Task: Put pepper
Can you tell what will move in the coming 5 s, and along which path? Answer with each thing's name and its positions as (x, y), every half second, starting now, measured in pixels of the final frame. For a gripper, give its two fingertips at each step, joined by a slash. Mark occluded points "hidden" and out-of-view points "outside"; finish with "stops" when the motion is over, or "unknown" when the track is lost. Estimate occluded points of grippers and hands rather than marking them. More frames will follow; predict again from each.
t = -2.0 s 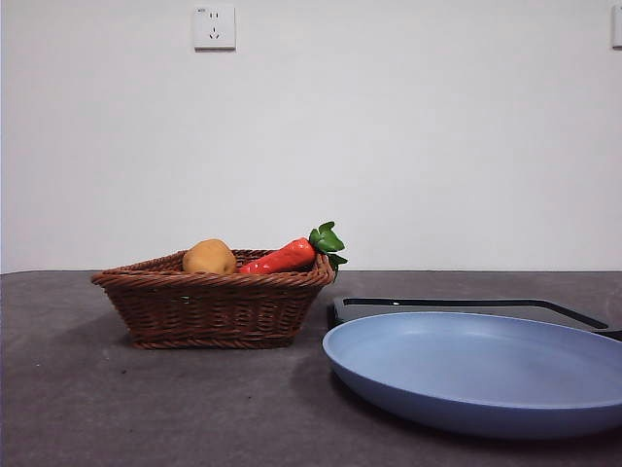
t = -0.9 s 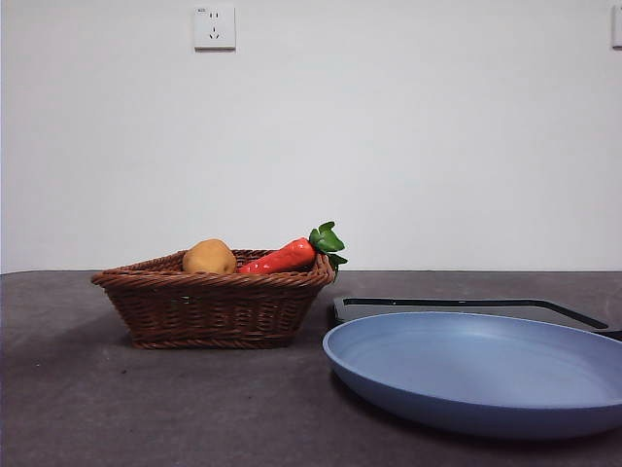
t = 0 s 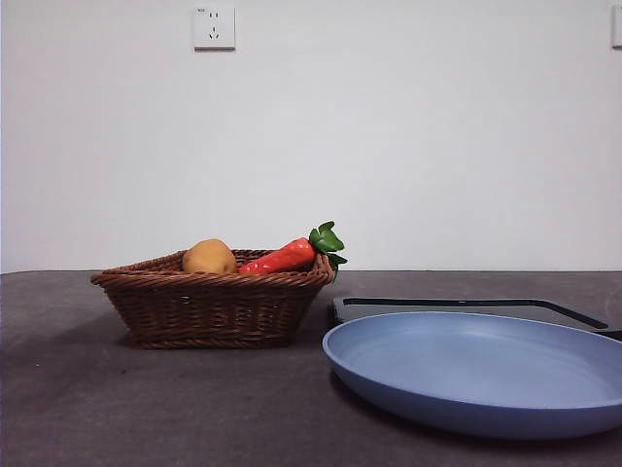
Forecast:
blue plate: (490, 374) (490, 374) (490, 373) (491, 352) (510, 195) (523, 74) (523, 74) (522, 77) (503, 111) (423, 225) (379, 230)
green pepper: hidden hidden hidden hidden hidden hidden hidden hidden (238, 212) (299, 130) (337, 212)
left gripper: outside outside outside outside (75, 123)/(97, 111) (183, 224)/(226, 218) (188, 309)/(224, 307) (203, 299)/(223, 298) (216, 220)/(236, 224) (270, 138)/(299, 144) (295, 216)/(325, 219)
right gripper: outside (575, 207)/(620, 209) (545, 339)/(597, 344) (580, 317)/(595, 322) outside outside outside outside outside (527, 213)/(537, 217) (489, 215)/(500, 218)

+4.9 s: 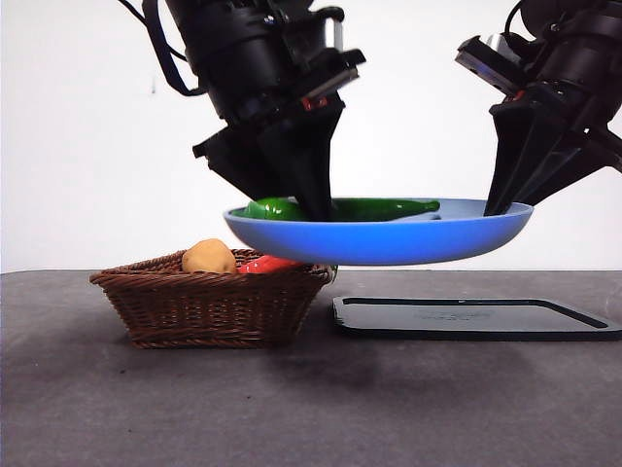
blue plate: (379, 231) (379, 229) (431, 220) (453, 266) (455, 300) stops
green pepper: (336, 212) (338, 210) (405, 206) (439, 257) (445, 291) stops
left gripper: (294, 220)/(324, 225) (298, 200)/(332, 195) (238, 41)/(270, 49) outside outside outside outside outside outside outside outside
right gripper: (489, 216)/(500, 219) (491, 212)/(502, 216) (529, 215)/(539, 218) (538, 267)/(546, 270) (538, 292)/(551, 298) (532, 246)/(565, 261) outside outside outside outside outside

